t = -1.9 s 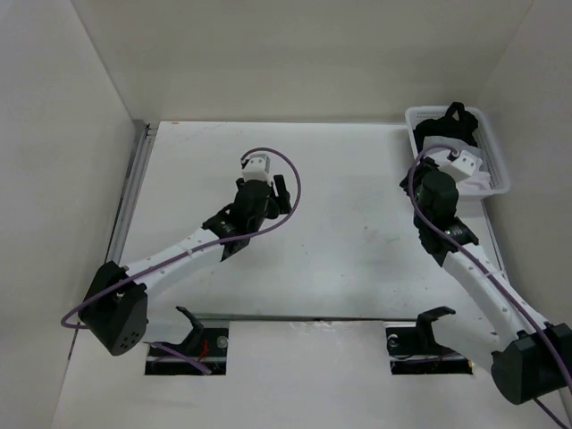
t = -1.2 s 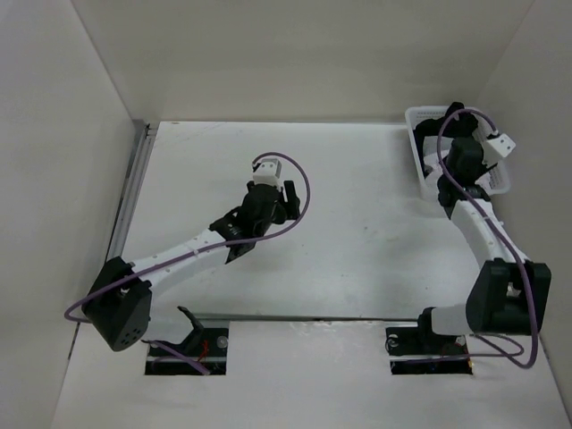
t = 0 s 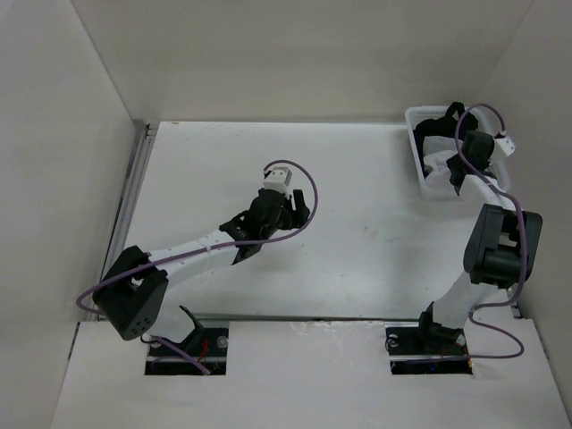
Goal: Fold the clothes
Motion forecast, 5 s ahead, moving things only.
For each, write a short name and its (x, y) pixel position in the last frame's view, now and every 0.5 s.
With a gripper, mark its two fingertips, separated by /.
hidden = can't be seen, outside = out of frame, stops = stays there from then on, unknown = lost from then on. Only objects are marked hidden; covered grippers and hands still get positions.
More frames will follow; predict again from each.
white tank top: (458, 173) (458, 173) (424, 156) (351, 203) (331, 223) (326, 236) (326, 236) (326, 236) (326, 236) (326, 236) (318, 226)
robot's left gripper: (289, 209)/(308, 210) (286, 207)/(306, 208) (273, 199)/(292, 198) (222, 185)/(238, 175) (271, 216)/(288, 216) (291, 240)/(308, 243) (300, 269)/(313, 272) (304, 280)/(312, 281) (301, 278)/(303, 279) (295, 272)/(298, 272) (284, 232)/(286, 232)
robot's right gripper: (458, 161)/(460, 164) (457, 166)/(457, 166) (433, 108)/(433, 108) (361, 95)/(362, 95) (338, 174)/(342, 175) (351, 235)/(363, 239) (375, 252)/(385, 258) (384, 257)/(389, 260) (382, 261)/(388, 264) (376, 264)/(377, 265) (365, 217)/(365, 217)

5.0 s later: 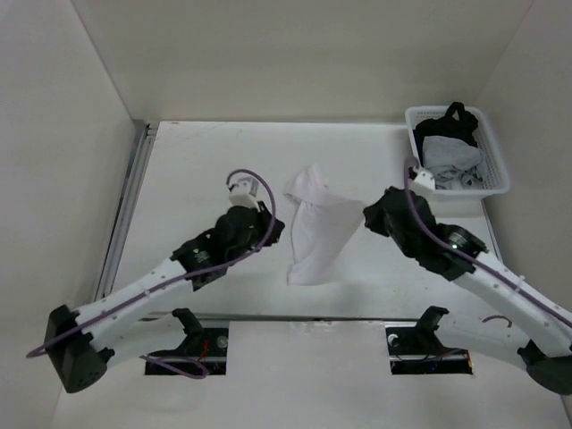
white tank top: (318, 225) (360, 242) (357, 245) (326, 222) (316, 219) (314, 222) (312, 224) (296, 226) (269, 208) (270, 191) (271, 207)
robot's left gripper: (281, 224)/(283, 224) (296, 198)/(299, 198) (307, 246)/(324, 244) (316, 213)/(318, 212) (283, 145)/(285, 144) (261, 196)/(275, 194) (285, 191)/(287, 191) (262, 130)/(264, 130) (244, 135)/(246, 135) (229, 65)/(231, 64) (275, 132)/(277, 132)
robot's right gripper: (365, 209)/(365, 209) (388, 156)/(388, 156) (382, 180)/(382, 180) (372, 196)/(372, 196) (346, 213)/(346, 213) (342, 210)/(342, 210) (339, 217)/(339, 217) (339, 223)/(339, 223) (328, 230)/(328, 230) (313, 233)/(313, 233) (291, 238)/(291, 238)

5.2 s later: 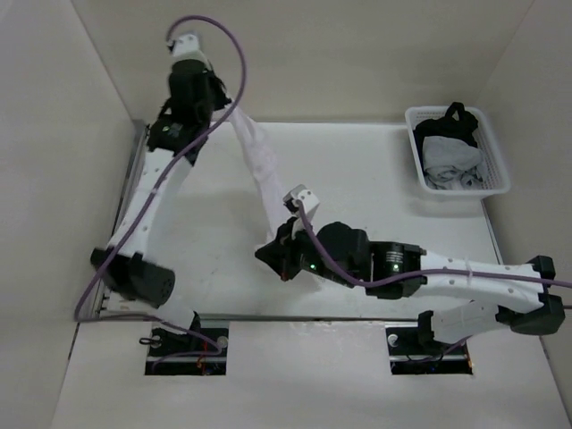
white tank top: (272, 195) (249, 222) (272, 228) (282, 224) (282, 223) (282, 223) (282, 223) (282, 223) (276, 215) (268, 203) (272, 161)
robot's left gripper: (222, 87)/(224, 86) (245, 74)/(247, 74) (287, 158)/(301, 159) (236, 229)/(242, 226) (257, 259)/(263, 256) (244, 261)/(251, 257) (238, 276)/(245, 272) (246, 274)/(247, 273) (191, 146)/(193, 145) (148, 100)/(149, 99) (182, 81)/(183, 80)
robot's right gripper: (255, 250)/(255, 250) (277, 237)/(277, 237) (320, 244)/(320, 244) (334, 226)/(334, 226) (334, 224)/(334, 224) (335, 225)/(335, 225) (336, 227)/(336, 227) (336, 228)/(336, 228) (370, 155)/(370, 155) (363, 92)/(363, 92) (324, 50)/(324, 50)

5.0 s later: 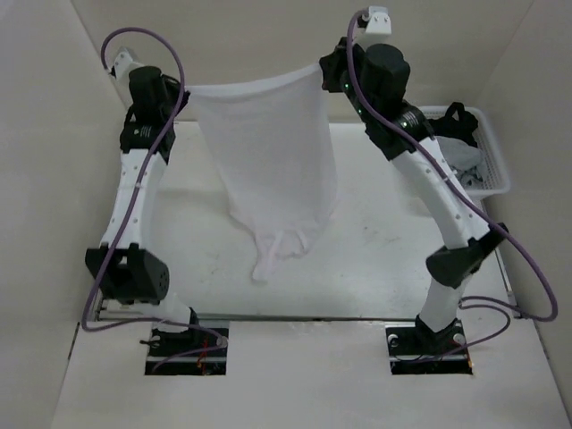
white tank top: (272, 161) (275, 177) (278, 193) (287, 214) (294, 228) (293, 209) (290, 187) (290, 178) (290, 176) (290, 176) (289, 182)
robot's left gripper: (181, 87)/(182, 86) (174, 25)/(175, 24) (226, 204)/(228, 203) (243, 257)/(244, 257) (231, 273)/(232, 272) (225, 197)/(227, 196) (244, 140)/(245, 139) (244, 119)/(246, 117) (238, 126)/(245, 123) (239, 171)/(243, 168) (242, 177)/(245, 175)
robot's right gripper: (323, 57)/(323, 57) outside (330, 202)/(330, 202) (321, 288)/(321, 288) (338, 314)/(338, 314) (348, 217)/(348, 217) (342, 158)/(342, 158) (346, 144)/(346, 144) (343, 140)/(347, 142) (314, 174)/(314, 174) (307, 205)/(307, 205)

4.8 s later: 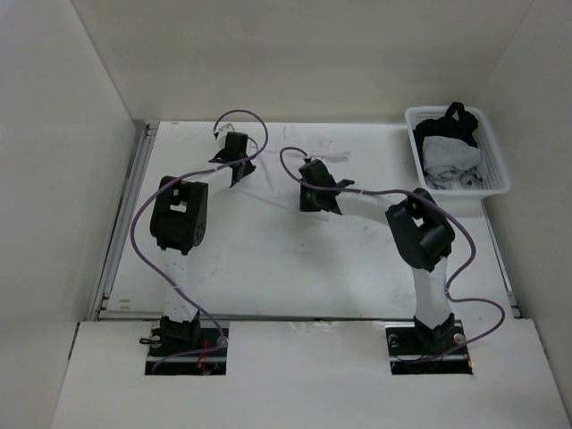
white tank top: (290, 176) (286, 190) (282, 214) (279, 232) stops
robot's left gripper: (244, 169)/(248, 167) (236, 201)/(239, 199) (227, 231)/(233, 228) (217, 205)/(220, 202) (225, 204)/(228, 201) (225, 209)/(227, 206) (225, 212)/(227, 209) (227, 210)/(229, 207) (227, 209)/(230, 206) stops
robot's right gripper: (303, 206)/(303, 206) (314, 222)/(314, 222) (307, 265)/(308, 265) (312, 209)/(312, 209) (312, 214)/(312, 214) (313, 214)/(313, 214) (313, 214)/(313, 214) (312, 216)/(312, 216) (311, 217)/(311, 217) (312, 217)/(312, 216) (328, 201)/(334, 203)

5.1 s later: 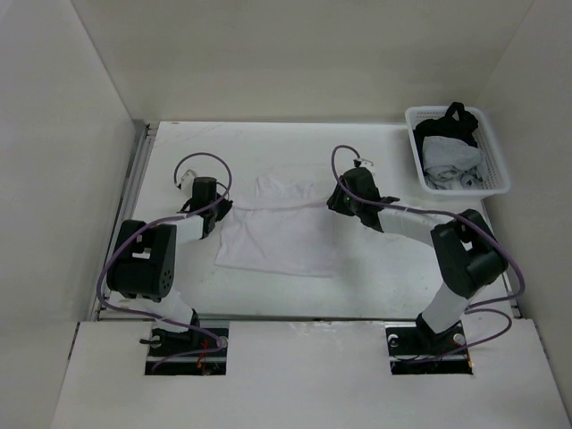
white tank top: (279, 232) (278, 231) (278, 231) (278, 231) (278, 219) (277, 212) (277, 212) (276, 214) (277, 215) (284, 221) (291, 227)
robot's left gripper: (228, 203)/(229, 202) (228, 191)/(229, 189) (230, 189)/(231, 188) (232, 187)/(233, 185) (228, 157)/(229, 155) (226, 166)/(229, 162) (255, 165)/(260, 160) (245, 211)/(250, 207) (247, 216)/(251, 213) (251, 226)/(255, 222) (266, 239)/(270, 236)
robot's right gripper: (328, 202)/(335, 204) (322, 189)/(330, 192) (326, 192)/(335, 196) (331, 195)/(331, 195) (329, 168)/(329, 168) (330, 168)/(333, 169) (302, 174)/(302, 174) (269, 188)/(269, 188) (263, 183)/(263, 183) (269, 182)/(269, 182) (290, 197)/(290, 197)

